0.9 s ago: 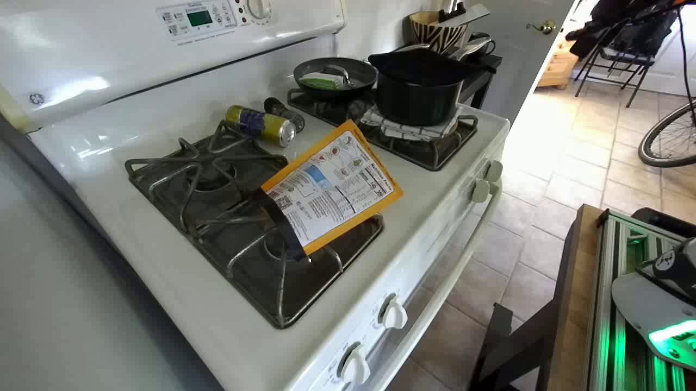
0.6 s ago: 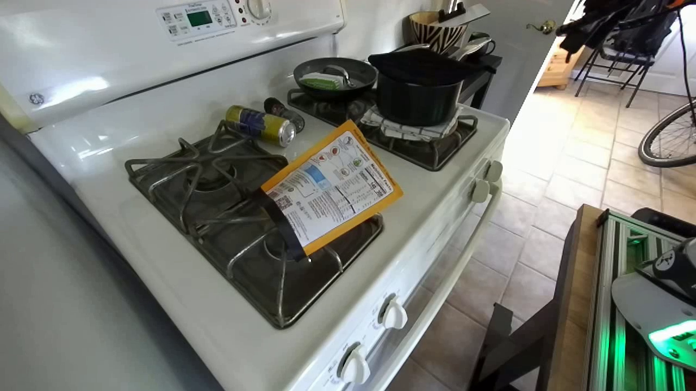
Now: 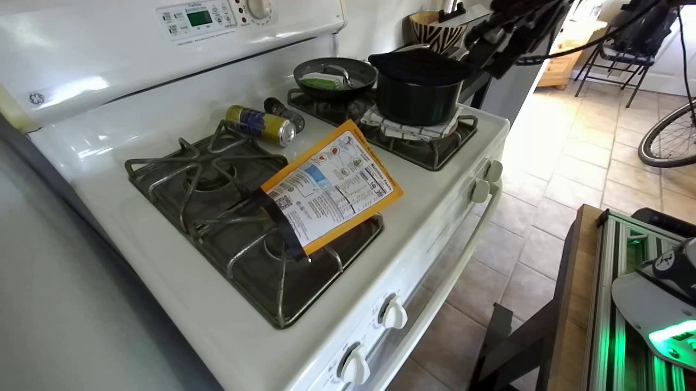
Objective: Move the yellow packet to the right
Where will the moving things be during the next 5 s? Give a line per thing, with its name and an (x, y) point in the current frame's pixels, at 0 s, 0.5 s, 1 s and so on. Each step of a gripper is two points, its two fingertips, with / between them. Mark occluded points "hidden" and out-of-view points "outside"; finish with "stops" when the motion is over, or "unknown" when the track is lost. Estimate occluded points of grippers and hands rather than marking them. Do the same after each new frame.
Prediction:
yellow packet with white label: (326, 191) (326, 191) (326, 191) (326, 191) (319, 197) (317, 196) (317, 191) (316, 191) (313, 190) (308, 187) (303, 185)
gripper: (490, 77)/(472, 67) (411, 111)/(388, 108) (398, 118)/(373, 117) (375, 147)/(351, 146) (352, 174)/(328, 171) (344, 160)/(316, 155) (349, 147)/(318, 145) (354, 153)/(323, 148) (346, 184)/(317, 172) (320, 175)/(297, 162) (303, 169)/(299, 166)

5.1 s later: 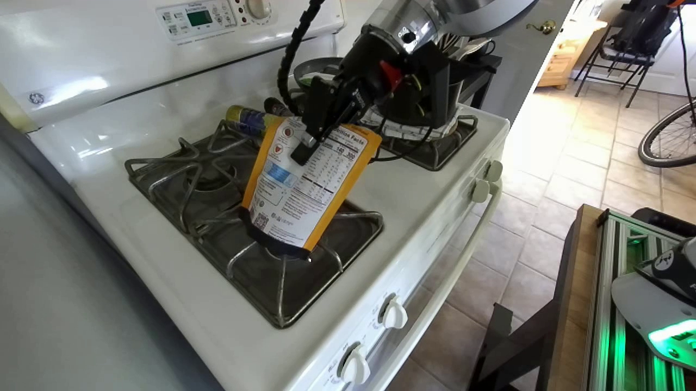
yellow packet with white label: (303, 182) (298, 151) (296, 33) (285, 0) hidden hidden (334, 0) (309, 16) (281, 39) (286, 64) (290, 65)
gripper: (302, 168)/(300, 166) (293, 139)/(293, 139) outside outside outside outside outside outside (272, 25)/(272, 25) (281, 50)/(281, 50) (289, 58)/(289, 58)

